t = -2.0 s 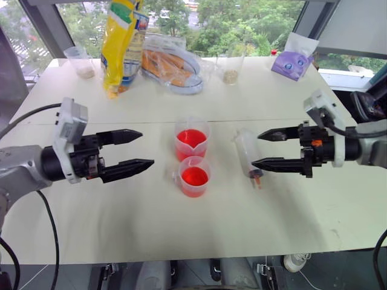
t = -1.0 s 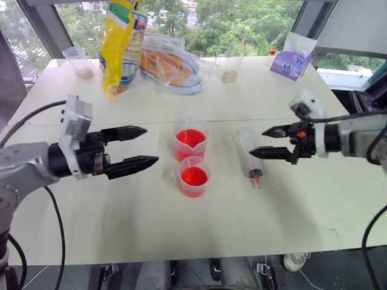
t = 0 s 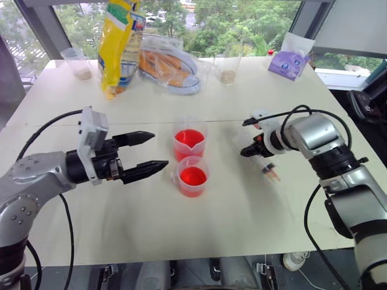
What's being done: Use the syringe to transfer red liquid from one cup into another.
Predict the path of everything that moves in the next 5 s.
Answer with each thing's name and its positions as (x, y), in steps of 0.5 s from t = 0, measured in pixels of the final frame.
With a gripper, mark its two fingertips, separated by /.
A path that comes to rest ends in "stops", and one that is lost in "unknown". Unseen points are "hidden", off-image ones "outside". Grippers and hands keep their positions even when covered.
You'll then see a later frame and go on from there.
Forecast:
clear plastic syringe: (254, 151) (250, 113) (212, 81) (199, 93) (193, 113) (191, 121) (190, 123) (190, 122) stops
left gripper: (155, 135)/(169, 162) (149, 123)/(163, 149) (147, 108)/(159, 135) (155, 99)/(167, 124) (167, 89)/(181, 111) (179, 89)/(193, 109) (181, 95)/(188, 99) (180, 92)/(188, 97) (180, 87)/(187, 92) stops
right gripper: (250, 149)/(240, 153) (247, 113)/(237, 117) (215, 75)/(197, 81) (203, 86)/(185, 94) (197, 106)/(181, 116) (195, 115)/(180, 126) stops

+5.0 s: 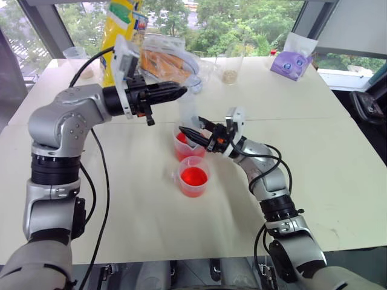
clear plastic syringe: (189, 119) (189, 117) (186, 110) (190, 85) (190, 112) (189, 119) (188, 126) (189, 127) (187, 125) (193, 118) (211, 126)
left gripper: (180, 85)/(187, 89) (180, 82)/(188, 86) (167, 81)/(181, 103) (146, 83)/(160, 105) (154, 83)/(166, 104) (164, 85)/(174, 99) (173, 87)/(183, 94) (176, 92)/(187, 100) (174, 91)/(184, 98) (181, 90)/(187, 114) (171, 100)/(178, 123)
right gripper: (194, 115)/(178, 127) (194, 114)/(178, 126) (190, 106)/(174, 119) (194, 82)/(175, 96) (193, 111)/(176, 127) (192, 117)/(175, 134) (190, 123)/(175, 140) (192, 123)/(177, 141) (189, 118)/(173, 135) (196, 111)/(180, 126) (211, 119)/(197, 131)

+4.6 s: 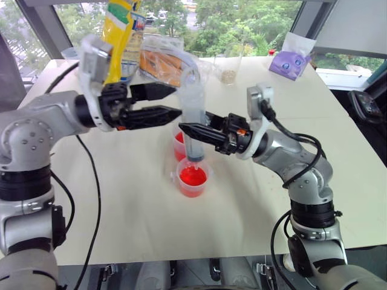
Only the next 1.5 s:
clear plastic syringe: (193, 117) (216, 128) (238, 140) (252, 150)
left gripper: (177, 89)/(182, 112) (169, 102)/(177, 126) (162, 116)/(173, 139) (157, 129)/(171, 152)
right gripper: (195, 109)/(178, 124) (215, 121)/(201, 132) (234, 134)/(224, 140) (247, 142)/(240, 144)

